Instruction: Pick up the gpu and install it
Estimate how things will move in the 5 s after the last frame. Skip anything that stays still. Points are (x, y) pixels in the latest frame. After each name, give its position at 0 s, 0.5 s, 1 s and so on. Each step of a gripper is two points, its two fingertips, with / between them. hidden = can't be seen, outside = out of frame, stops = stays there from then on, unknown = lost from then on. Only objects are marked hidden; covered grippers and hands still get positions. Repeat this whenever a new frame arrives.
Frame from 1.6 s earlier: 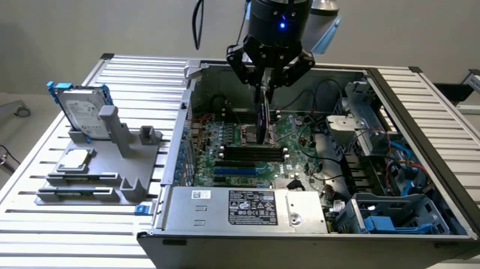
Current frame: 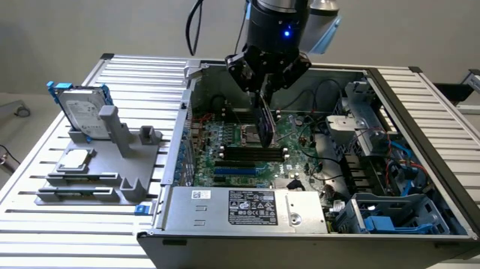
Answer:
graphics card with black cooler: (262, 114) (261, 114) (259, 114) (258, 115) (257, 115) (256, 116) (255, 117) (253, 118) (253, 119) stops
gripper: (263, 103)/(255, 104) (262, 104)/(254, 106) (261, 105)/(253, 107) (260, 107)/(253, 109) (259, 108)/(252, 111) (259, 109)/(252, 113) (258, 111)/(252, 114) (257, 112)/(252, 116) (256, 113)/(251, 118) (255, 115)/(251, 120) (255, 117)/(252, 122)

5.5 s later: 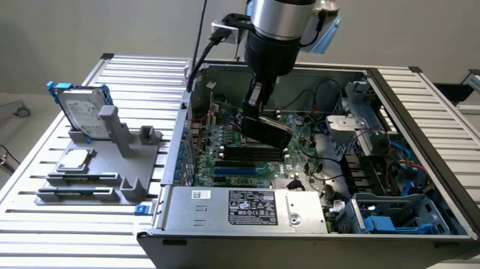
graphics card with black cooler: (251, 123) (250, 125) (250, 127) (250, 129) (249, 131) (248, 134) (248, 137) (245, 141) (243, 145) (241, 148) (240, 149)
gripper: (254, 118)/(252, 124) (253, 119)/(252, 125) (253, 120)/(252, 126) (252, 122)/(252, 128) (252, 126)/(252, 132) (252, 129)/(252, 135) (252, 131)/(252, 138) (247, 133)/(248, 140) (244, 138)/(245, 144) (243, 141)/(243, 148) (243, 142)/(243, 148)

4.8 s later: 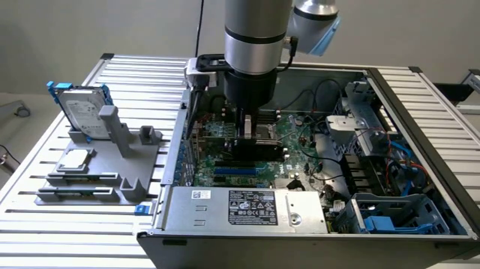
graphics card with black cooler: (241, 149) (240, 150) (239, 152) (239, 153) (239, 155) (239, 155) stops
gripper: (243, 141)/(243, 148) (242, 143)/(242, 150) (240, 144)/(241, 151) (240, 146)/(241, 153) (240, 147)/(240, 154) (240, 148)/(240, 155) stops

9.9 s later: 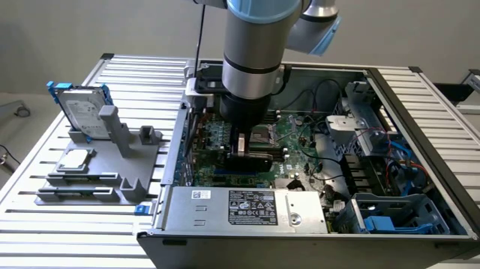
gripper: (235, 154)/(235, 161) (235, 154)/(235, 161) (235, 155)/(235, 161) (235, 154)/(235, 161) (234, 154)/(235, 161) (234, 155)/(234, 161) (234, 155)/(234, 161) (234, 154)/(234, 162) (234, 149)/(234, 162) (234, 145)/(235, 158) (234, 141)/(235, 154)

